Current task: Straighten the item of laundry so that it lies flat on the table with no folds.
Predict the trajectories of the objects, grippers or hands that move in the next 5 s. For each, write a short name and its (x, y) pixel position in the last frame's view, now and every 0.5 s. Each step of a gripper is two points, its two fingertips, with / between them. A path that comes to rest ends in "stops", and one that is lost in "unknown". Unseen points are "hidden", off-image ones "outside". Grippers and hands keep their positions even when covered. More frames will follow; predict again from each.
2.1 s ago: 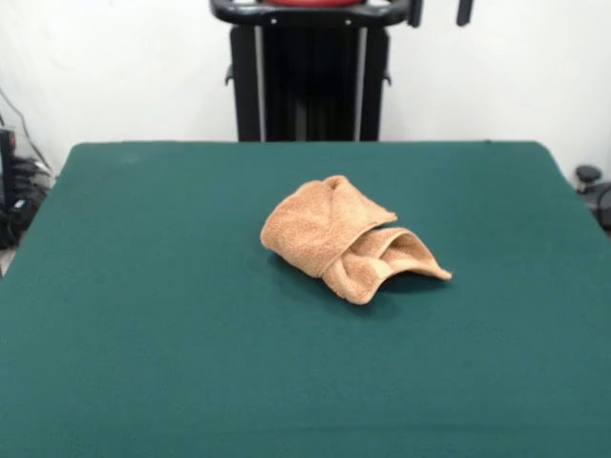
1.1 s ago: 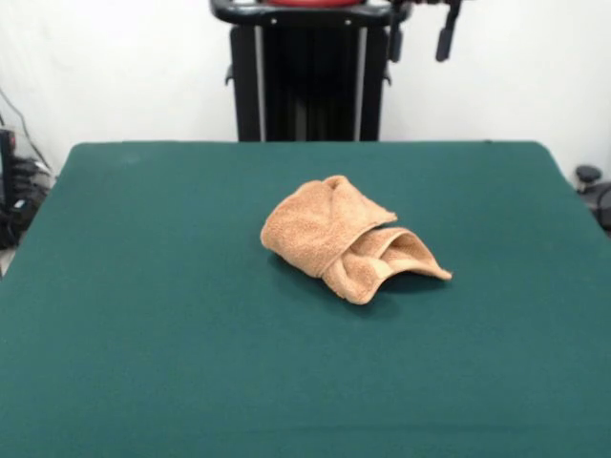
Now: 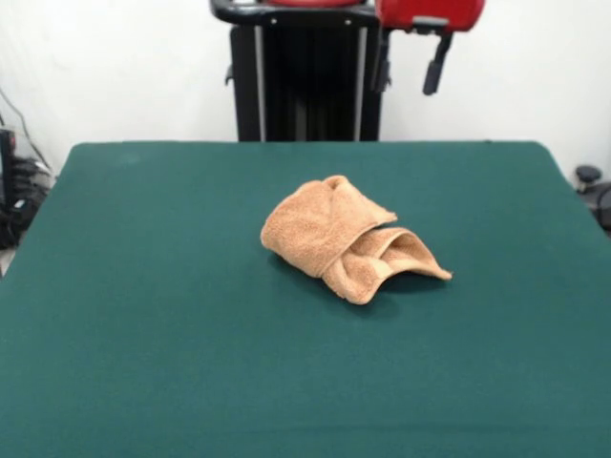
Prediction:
gripper: (427, 91)/(390, 88) (408, 108)/(370, 102) (393, 133)/(356, 122) (372, 120)/(337, 105) (361, 110)/(327, 92) (368, 133)/(336, 114) (366, 154)/(334, 135) (371, 170)/(339, 151) (394, 183)/(361, 164) (404, 181)/(372, 160) (410, 167)/(378, 145)

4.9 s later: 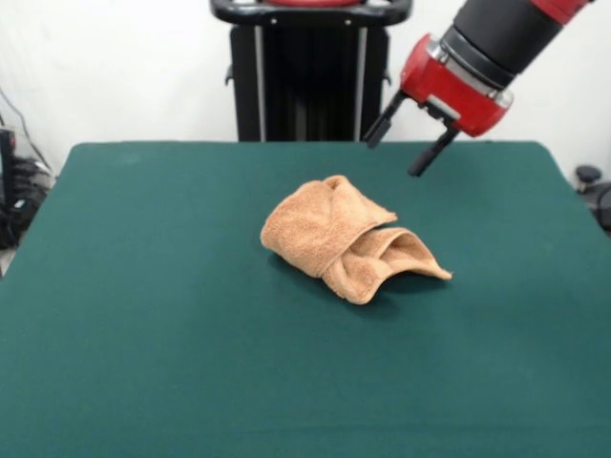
gripper: (408, 171)/(376, 149) (408, 156)/(378, 133) (398, 163)/(367, 139) (367, 174)/(337, 150) (368, 190)/(337, 167) (372, 229)/(339, 208) (374, 243)/(342, 223) (381, 243)/(350, 224) (396, 240)/(364, 221) (403, 230)/(373, 211) (405, 227)/(375, 208)

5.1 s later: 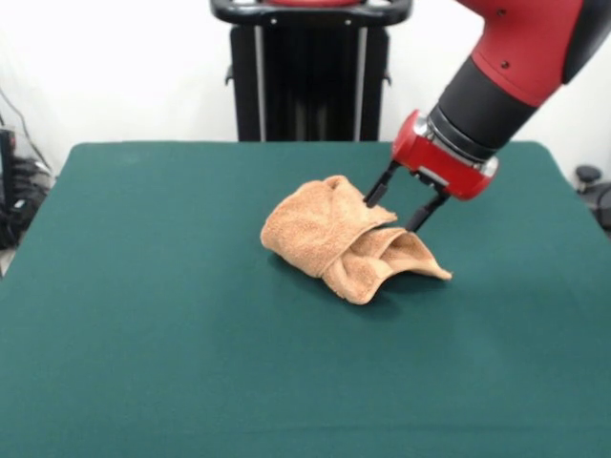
gripper: (405, 227)/(375, 208) (395, 228)/(366, 209) (389, 226)/(360, 207) (385, 223)/(356, 204) (374, 216)/(346, 197) (366, 216)/(339, 197) (365, 221)/(338, 202) (367, 223)/(339, 204) (370, 223)/(342, 203) (376, 221)/(347, 201) (367, 224)/(338, 204)

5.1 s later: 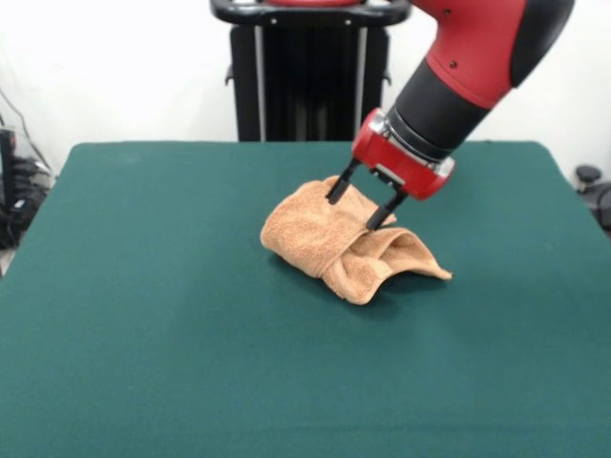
gripper: (365, 225)/(337, 204) (364, 229)/(335, 209) (366, 233)/(336, 213) (365, 236)/(336, 216) (364, 238)/(335, 218) (356, 245)/(328, 225) (356, 247)/(328, 227) (353, 239)/(326, 219) (348, 234)/(323, 215) (336, 224)/(336, 224) (338, 221)/(338, 221)

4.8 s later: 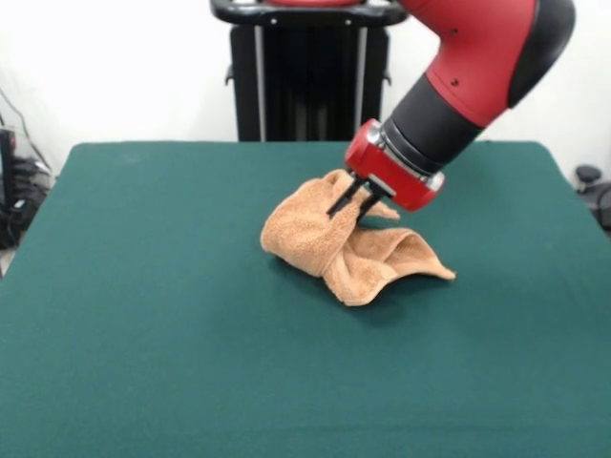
orange towel: (347, 239) (354, 239) (358, 238) (363, 239) (368, 244) (367, 252) (363, 268) (361, 269) (374, 259) (406, 255) (410, 255)
gripper: (338, 222)/(338, 222) (346, 214)/(346, 214) (354, 197)/(354, 197) (358, 193)/(358, 193) (372, 196)/(372, 196) (369, 209)/(369, 209) (362, 226)/(362, 226) (358, 228)/(358, 228) (379, 207)/(379, 207) (436, 201)/(436, 201) (437, 201)/(437, 201)

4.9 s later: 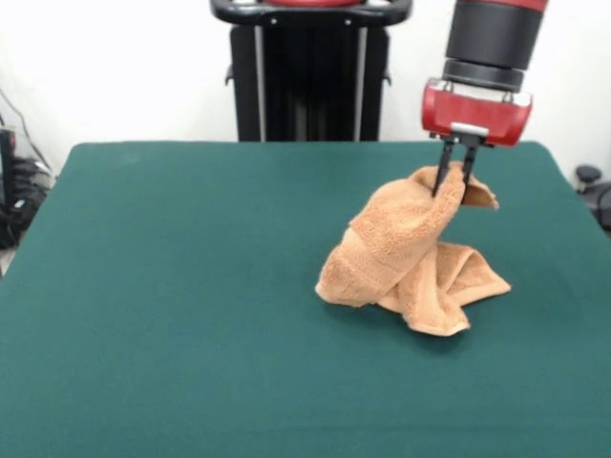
orange towel: (413, 255) (401, 254) (411, 243) (409, 242) (389, 250) (375, 256) (374, 257) (370, 257) (367, 256) (362, 254) (358, 251)
gripper: (450, 200)/(450, 200) (418, 198)/(418, 198) (411, 169)/(411, 169) (430, 158)/(430, 158) (372, 172)/(372, 172) (345, 181)/(345, 181) (358, 185)/(358, 185) (351, 186)/(351, 186) (346, 184)/(346, 184) (331, 182)/(331, 182) (317, 180)/(317, 180)

